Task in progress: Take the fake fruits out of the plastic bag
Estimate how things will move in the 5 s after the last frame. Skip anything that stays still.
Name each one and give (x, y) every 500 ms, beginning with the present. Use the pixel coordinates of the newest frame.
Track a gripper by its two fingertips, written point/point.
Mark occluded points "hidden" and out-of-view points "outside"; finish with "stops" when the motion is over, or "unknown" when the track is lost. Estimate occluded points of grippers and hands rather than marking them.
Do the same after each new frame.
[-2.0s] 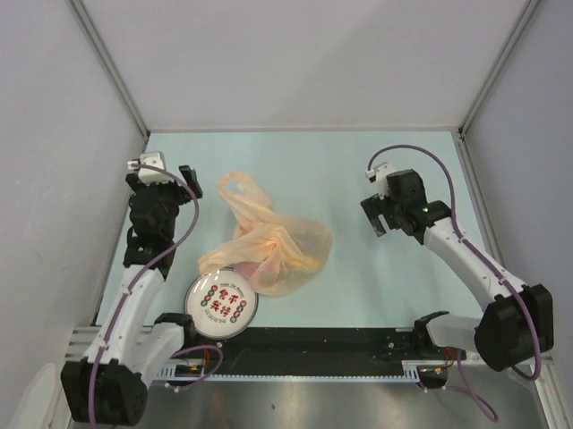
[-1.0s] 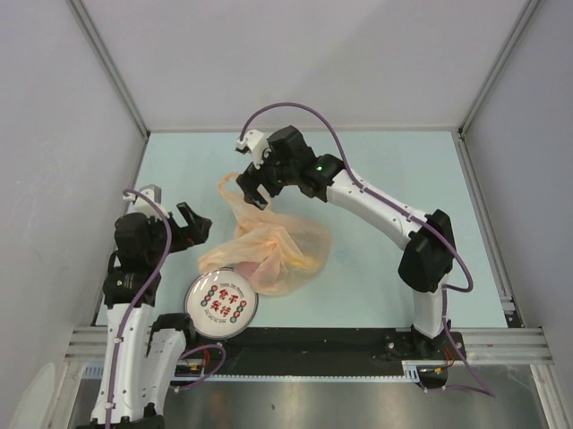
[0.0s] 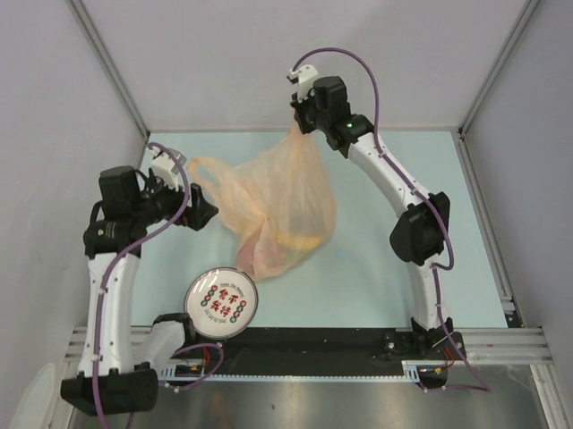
translucent orange plastic bag: (276, 204) (300, 182) (317, 182) (318, 182) (320, 181) (324, 178) (324, 181) (323, 182) stops
white plate with red characters: (221, 303) (221, 303) (221, 303) (227, 305) (258, 304) (299, 268) (308, 275) (312, 279) stops
red fake dragon fruit: (261, 254) (273, 232) (284, 218) (285, 217) (286, 217) (289, 217) (295, 221) stops
yellow fake banana: (299, 241) (315, 221) (326, 213) (327, 213) (327, 213) (329, 213) (333, 213) stops
robot's left gripper: (190, 197)/(217, 209) (194, 216)/(213, 230) (200, 260)/(210, 270) (214, 278)/(215, 280) (245, 277)/(245, 277) (277, 254)/(277, 254) (287, 264)/(288, 264) (268, 249)/(282, 250) (266, 105)/(283, 107) (287, 132)/(304, 129) (295, 134)/(302, 132)
robot's right gripper: (294, 117)/(294, 117) (334, 99)/(334, 99) (347, 116)/(376, 104) (350, 128)/(380, 114) (357, 130)/(387, 117) (371, 133)/(403, 120) (369, 137)/(400, 124) (369, 137)/(399, 124) (362, 106)/(394, 96) (345, 117)/(374, 106) (344, 129)/(362, 122)

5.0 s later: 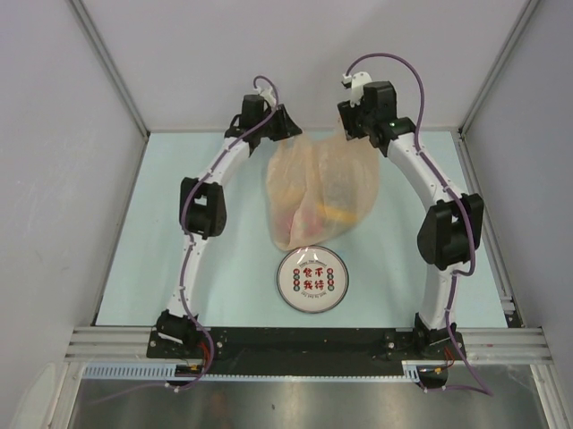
translucent orange plastic bag: (321, 185) (322, 151) (343, 128) (362, 159) (376, 163) (372, 166) (359, 171) (351, 168) (356, 169) (355, 171) (350, 179)
red fake dragon fruit: (298, 223) (301, 204) (318, 162) (324, 151) (329, 154) (329, 155) (326, 155) (318, 156) hidden hidden hidden
yellow fake banana: (336, 214) (335, 193) (346, 169) (342, 179) (345, 184) (340, 188) (341, 193) (342, 189) (346, 192) stops
dark red fake grapes: (338, 194) (339, 177) hidden hidden hidden hidden hidden hidden hidden hidden (352, 181)
robot's left gripper: (297, 132)/(301, 131) (278, 78)/(278, 78) (271, 91)/(273, 92) (305, 124)/(317, 131) (342, 124)/(357, 138) (344, 138)/(349, 142) (279, 156)/(279, 156) (281, 169)/(298, 188) (351, 140)/(364, 165) (364, 148)/(364, 149) (302, 179)/(302, 179)
robot's right gripper: (347, 128)/(361, 122) (357, 83)/(357, 83) (378, 112)/(378, 112) (391, 174)/(391, 174) (414, 181)/(414, 181) (404, 191)/(404, 191) (382, 191)/(382, 191) (367, 189)/(367, 189) (389, 189)/(389, 189) (388, 196)/(388, 196) (387, 196)/(387, 196)

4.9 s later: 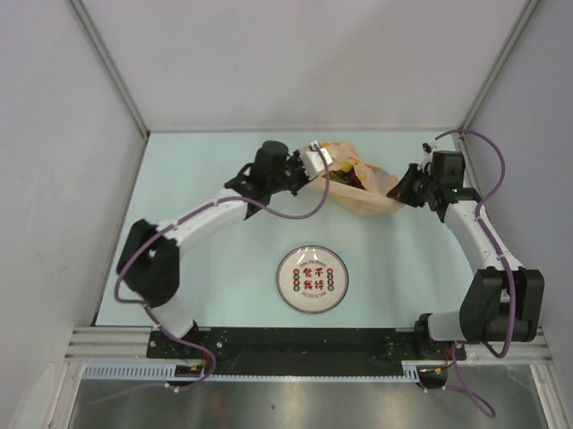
translucent orange plastic bag: (351, 179) (348, 179) (347, 179) (347, 179) (346, 180) (342, 162) (331, 159) (327, 166) (330, 173) stops
red fake dragon fruit: hidden (313, 162) hidden hidden hidden (311, 163) (306, 160) (300, 158) stops
yellow fake banana: (346, 197) (342, 189) (340, 186) (340, 186) (339, 187) (341, 191) (339, 181) (344, 178) (345, 178) (339, 176) hidden
dark red fake grapes: (352, 181) (353, 182) (353, 182) (353, 182) (351, 183) hidden hidden hidden (346, 168) hidden hidden
robot's left gripper: (312, 172)/(312, 172) (291, 189)/(302, 204) (325, 166)/(337, 181) (346, 171)/(361, 184) (347, 167)/(347, 167) (261, 80)/(261, 80) (265, 51)/(265, 51) (277, 189)/(277, 189) (283, 196)/(283, 196) (285, 184)/(285, 184) (287, 177)/(287, 177)
robot's right gripper: (390, 194)/(390, 194) (388, 198)/(388, 198) (386, 199)/(386, 199) (387, 198)/(387, 198) (387, 196)/(387, 196) (374, 84)/(374, 84) (355, 61)/(355, 61) (371, 163)/(371, 163) (362, 182)/(382, 171) (337, 183)/(341, 181) (326, 201)/(329, 198)

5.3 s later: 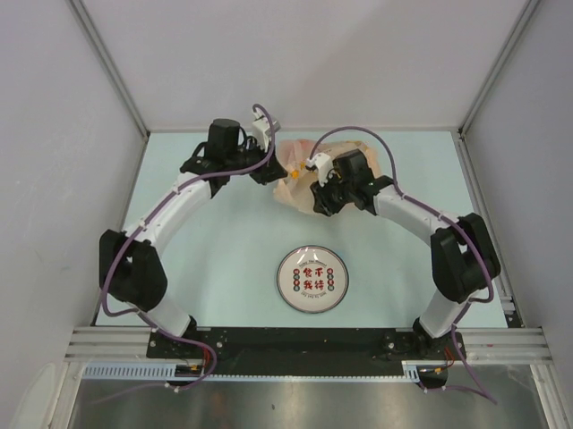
translucent orange plastic bag: (328, 175) (329, 175) (324, 179) (324, 177) (327, 175) (330, 172) (336, 164) (346, 157) (349, 166) stops
yellow fake lemon: hidden hidden hidden hidden hidden hidden hidden hidden (348, 192) (337, 252) (322, 260)
red fake dragon fruit: (297, 157) (297, 157) (298, 157) (299, 157) (301, 157) (303, 156) (302, 157) (303, 158) (309, 158) stops
yellow fake banana: hidden (331, 175) hidden (329, 181) (327, 179) (325, 177) (330, 177) (341, 175) (348, 172) stops
dark red fake grapes: hidden hidden hidden hidden hidden hidden hidden (344, 150) hidden (356, 154) (356, 153)
robot's left gripper: (287, 173)/(287, 173) (288, 172)/(288, 172) (286, 166)/(286, 166) (283, 176)/(283, 176) (297, 159)/(297, 159) (297, 159)/(297, 159) (300, 154)/(300, 154) (310, 140)/(310, 140) (311, 165)/(311, 165) (306, 166)/(306, 166) (303, 168)/(303, 168)
robot's right gripper: (315, 209)/(319, 204) (328, 192)/(328, 192) (317, 208)/(317, 208) (343, 186)/(348, 181) (339, 190)/(357, 175) (348, 195)/(361, 181) (362, 177)/(377, 162) (359, 153)/(378, 139) (348, 213)/(357, 187) (330, 262)/(327, 237) (319, 271)/(312, 248)

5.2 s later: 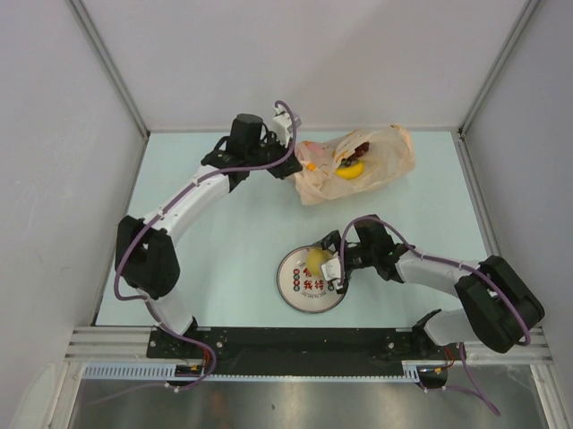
translucent orange plastic bag: (353, 165) (353, 164) (351, 163) (349, 163) (323, 173) (322, 178) (321, 175) (319, 172) stops
yellow fake banana: (350, 171) (349, 170) (349, 168) (343, 167) (334, 174) hidden hidden (326, 177) (328, 179) (333, 184) (334, 185)
dark red fake grapes: (356, 153) (356, 151) (356, 149) (356, 148) (343, 161) hidden hidden hidden hidden hidden hidden
robot's left gripper: (302, 168)/(302, 168) (301, 167)/(301, 167) (300, 166)/(300, 166) (294, 170)/(294, 170) (268, 146)/(268, 146) (273, 157)/(273, 157) (274, 158)/(274, 158) (275, 158)/(275, 158) (277, 159)/(277, 159) (281, 133)/(281, 133) (265, 114)/(284, 127)
robot's right gripper: (321, 275)/(311, 246) (331, 248)/(331, 215) (323, 225)/(328, 201) (334, 163)/(334, 163) (302, 197)/(302, 197) (308, 176)/(318, 162) (315, 157)/(320, 150) (325, 169)/(330, 162) (330, 169)/(330, 169) (336, 160)/(336, 160) (338, 147)/(338, 147)

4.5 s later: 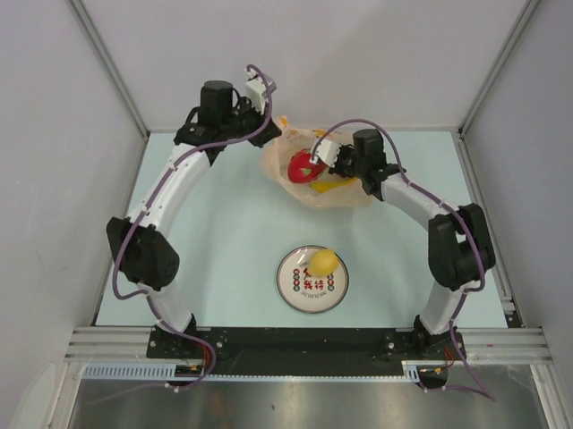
yellow fake lemon: (323, 263) (323, 263) (323, 263) (324, 263) (324, 263) (324, 263) (324, 263) (325, 262) (332, 264) (336, 271) (336, 286)
red fake dragon fruit: (305, 166) (308, 163) (302, 191) (289, 231) (286, 242) (291, 252) (294, 270) (297, 264) (304, 264) (309, 257) (313, 264)
robot's left gripper: (281, 132)/(281, 132) (263, 110)/(285, 125) (263, 100)/(279, 126) (275, 171)/(280, 190) (280, 191)/(282, 203) (288, 215)/(288, 215) (295, 251)/(295, 251) (297, 240)/(297, 240) (294, 233)/(300, 245) (291, 221)/(300, 235) (270, 173)/(286, 187)
robot's right gripper: (336, 158)/(336, 158) (338, 145)/(338, 145) (320, 160)/(320, 160) (300, 204)/(300, 204) (297, 211)/(297, 211) (311, 226)/(308, 203) (386, 214)/(396, 182) (397, 225)/(411, 196) (394, 229)/(407, 200) (389, 225)/(401, 197) (373, 193)/(390, 171)

